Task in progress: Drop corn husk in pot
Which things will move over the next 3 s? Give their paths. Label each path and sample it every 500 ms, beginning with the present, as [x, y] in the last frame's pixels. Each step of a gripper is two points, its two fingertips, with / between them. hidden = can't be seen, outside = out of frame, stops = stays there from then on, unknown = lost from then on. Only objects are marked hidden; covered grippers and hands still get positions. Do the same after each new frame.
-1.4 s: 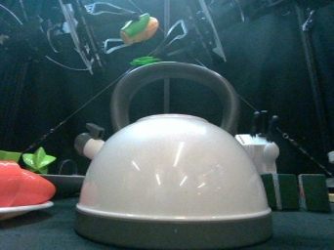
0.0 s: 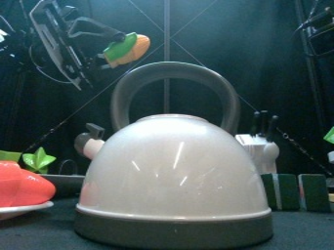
toy corn cob with green husk: [127, 50] [127, 54] [127, 59] [125, 62] [127, 63] [132, 61] [132, 64]
robot's left gripper: [129, 61]/[118, 33] [129, 66]/[119, 38] [129, 69]/[119, 42] [127, 73]/[115, 51] [135, 70]/[121, 46] [135, 67]/[121, 43] [135, 70]/[118, 42]
robot's right gripper: outside outside [221, 49]/[228, 76] [157, 37]/[171, 61] [133, 29]/[149, 59] [130, 41]/[147, 68] [137, 49]/[149, 70]

